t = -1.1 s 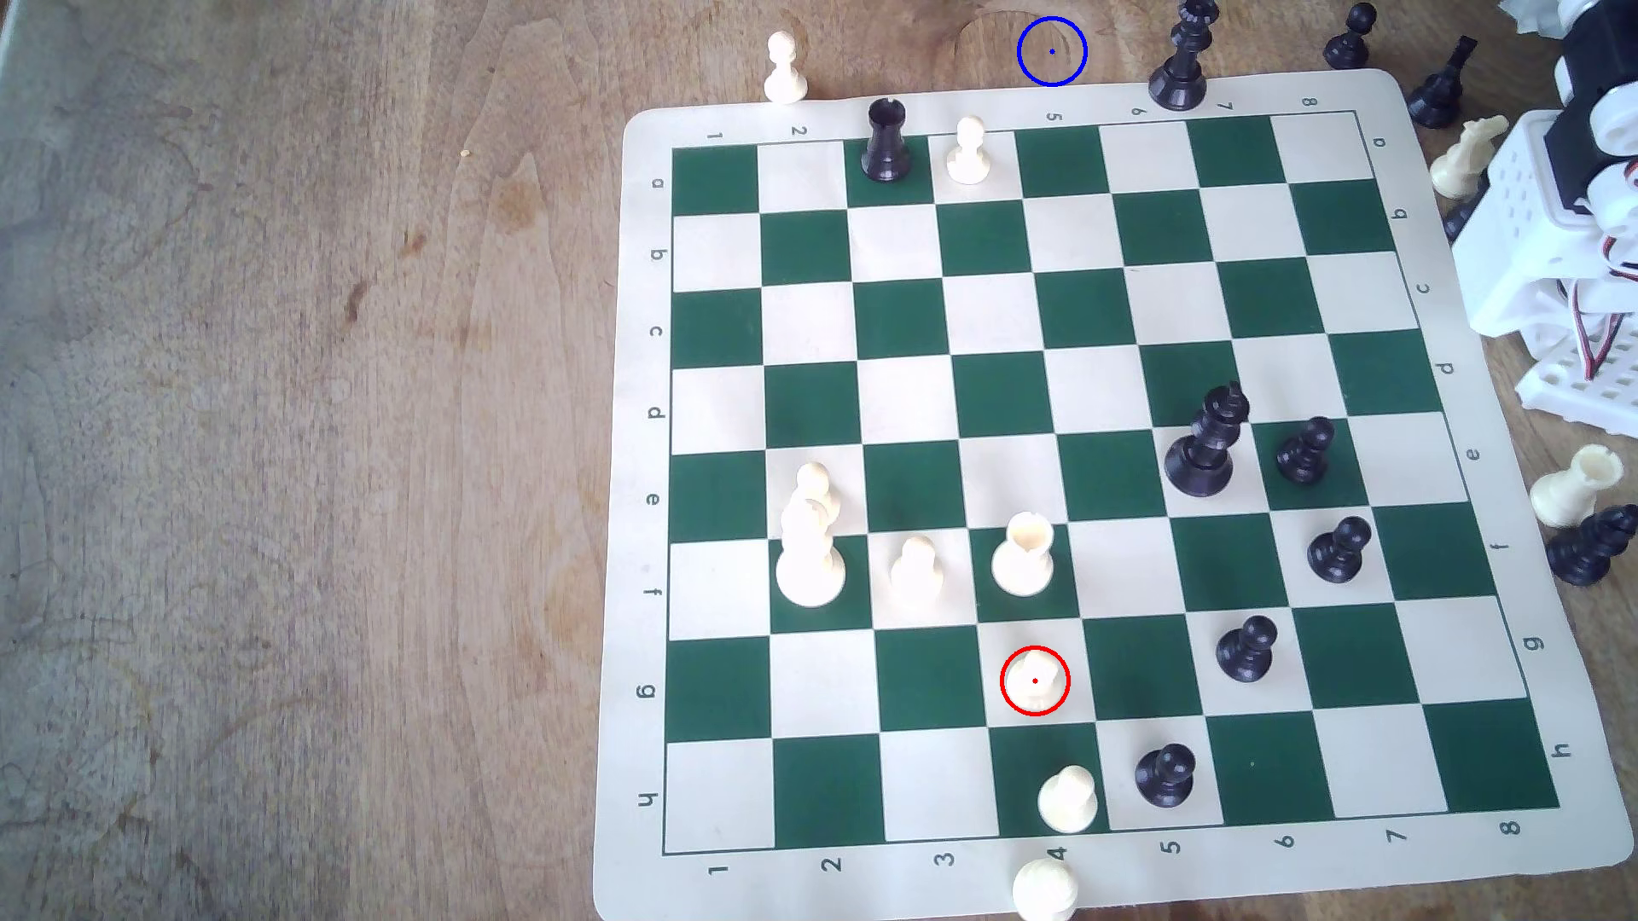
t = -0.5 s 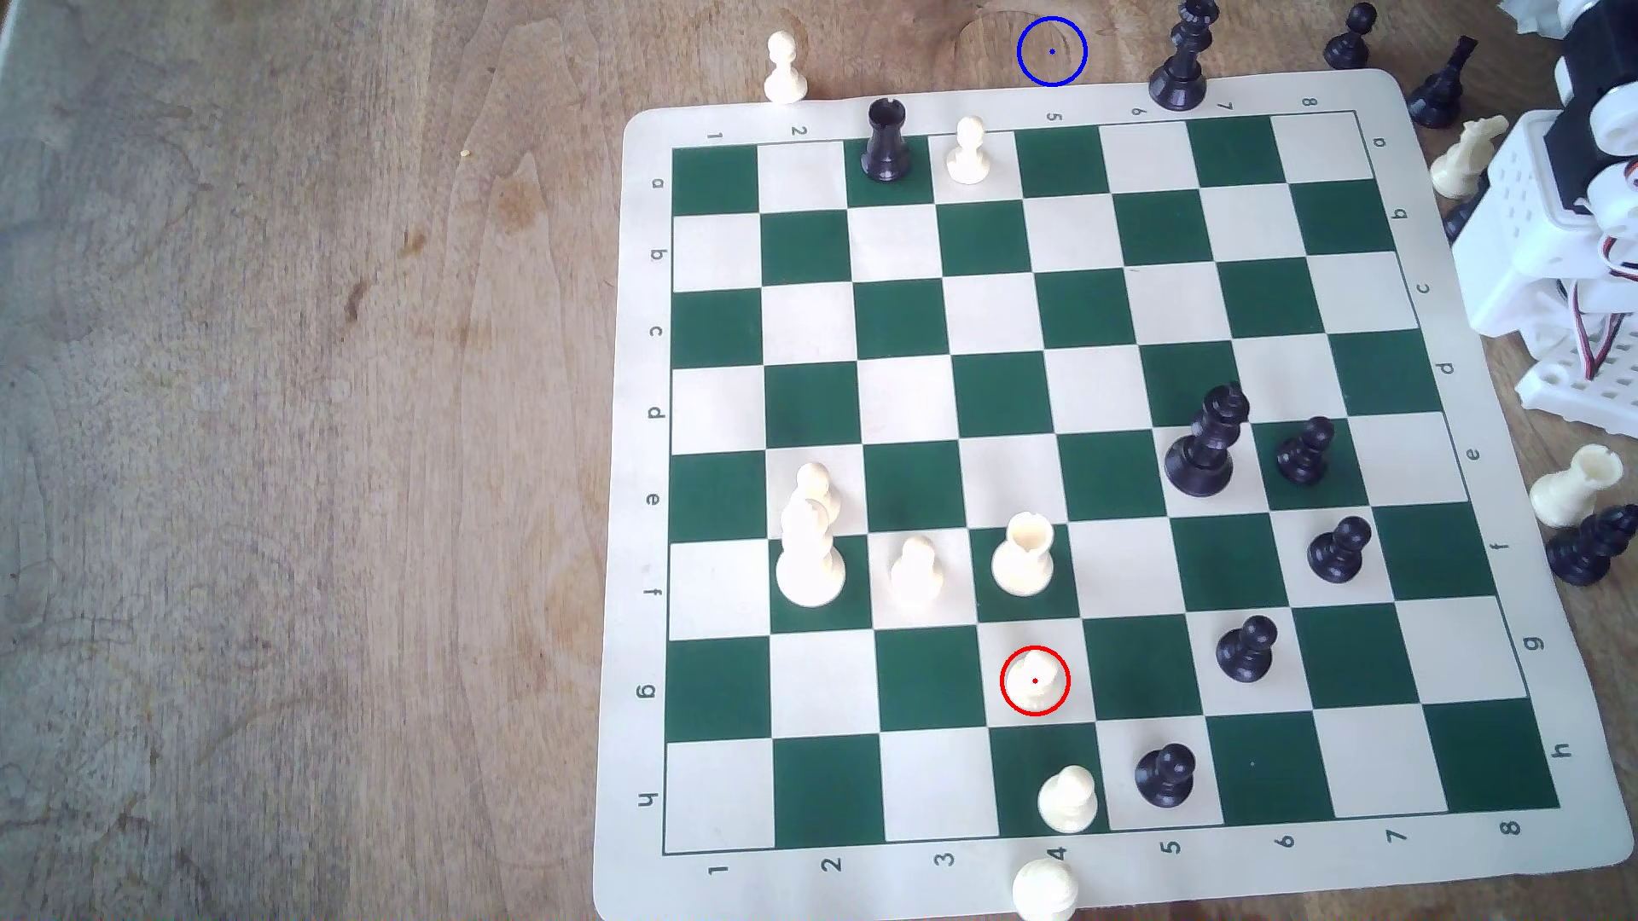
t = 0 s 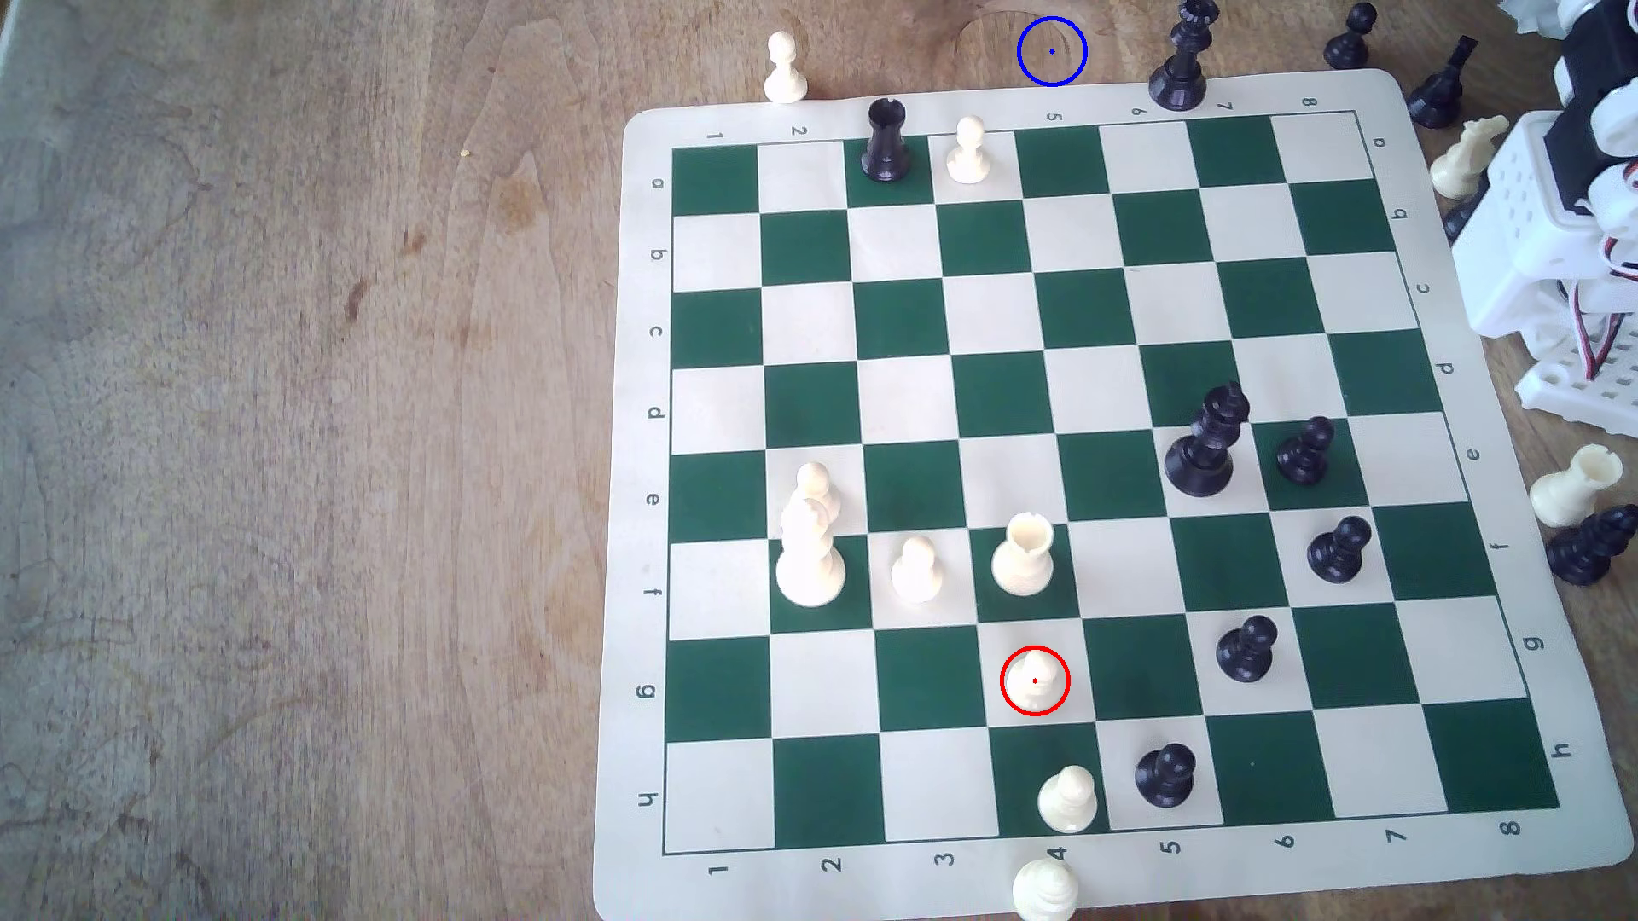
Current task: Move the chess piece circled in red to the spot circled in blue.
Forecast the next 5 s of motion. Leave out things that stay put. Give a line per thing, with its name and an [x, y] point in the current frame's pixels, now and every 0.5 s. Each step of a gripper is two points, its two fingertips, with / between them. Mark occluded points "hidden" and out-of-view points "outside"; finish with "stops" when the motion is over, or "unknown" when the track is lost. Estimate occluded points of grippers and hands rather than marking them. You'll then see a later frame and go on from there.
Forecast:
white pawn: [1034, 678] [1034, 678] [1034, 678] [1034, 678] [1034, 678] [1034, 678] [1034, 678] [1034, 678] [1032, 677] [1029, 676] [1014, 447]
gripper: outside [1376, 96]/[1376, 95] [1155, 490]/[1150, 483] [1168, 700]/[1137, 669] [1118, 699]/[1082, 659] [1079, 680]/[1046, 640] [1050, 670]/[1019, 630] [1035, 679]/[1005, 638] [1044, 684]/[1017, 648] [1038, 685]/[1028, 671] [1023, 547]/[1013, 531]

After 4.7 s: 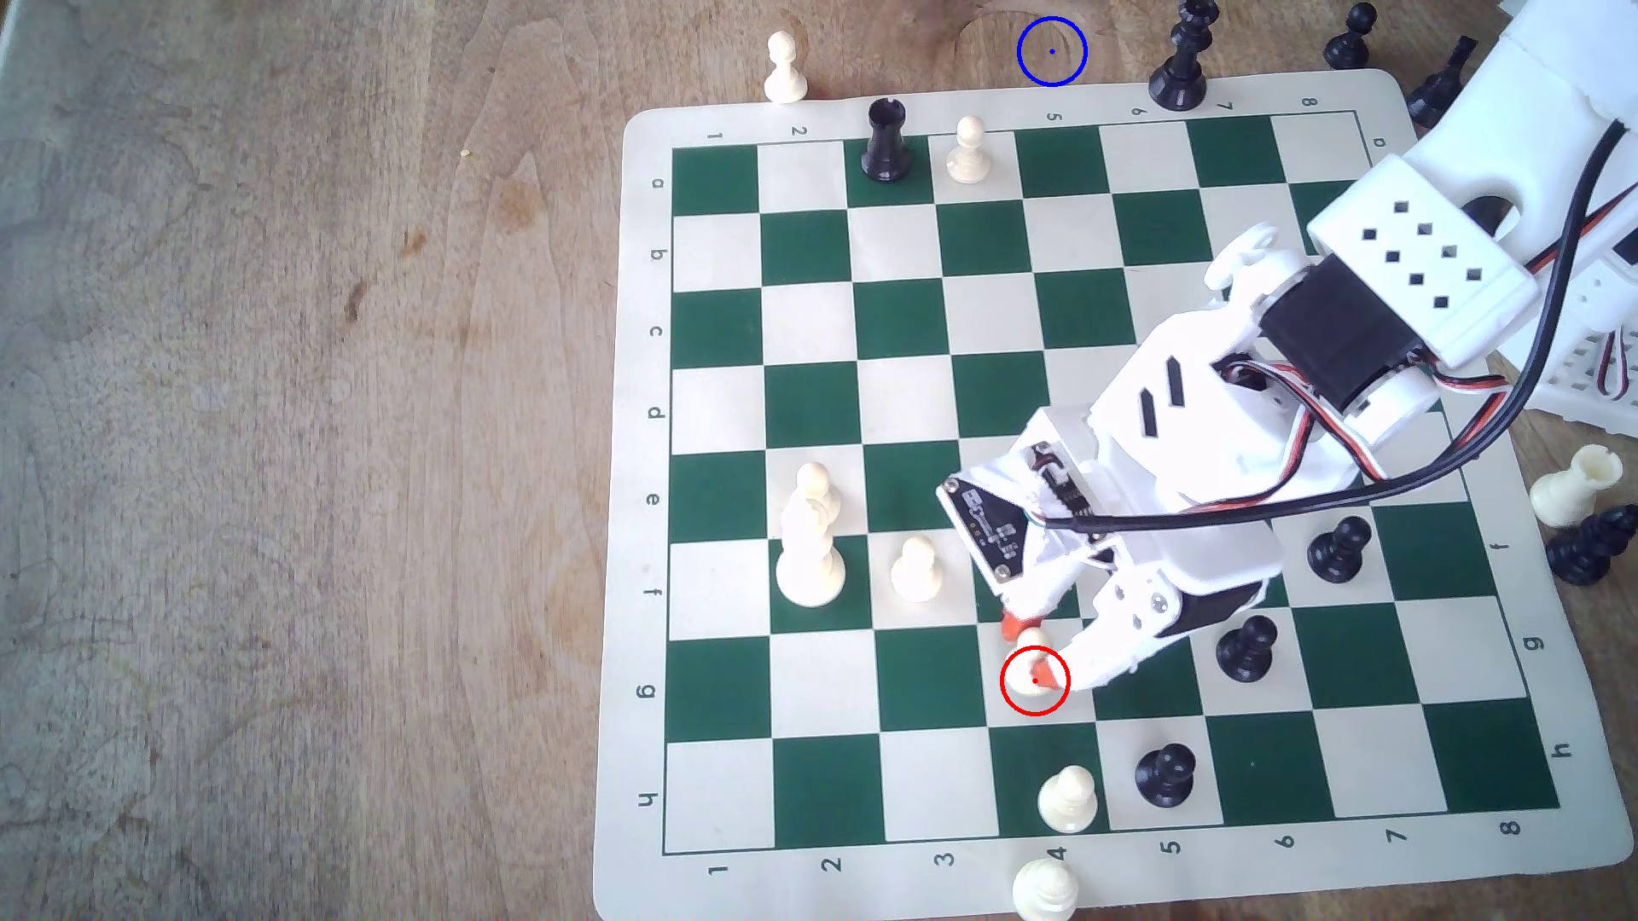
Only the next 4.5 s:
white pawn: [1029, 665] [1005, 301] [996, 8] [1040, 3] [1041, 19] [1043, 34] stops
gripper: [1043, 680]/[1033, 665] [992, 333]/[985, 317] outside outside outside [1029, 34]/[1034, 23] [1029, 44]/[1034, 34] [1038, 59]/[1043, 49] [1031, 55]/[1049, 16] [1036, 40]/outside

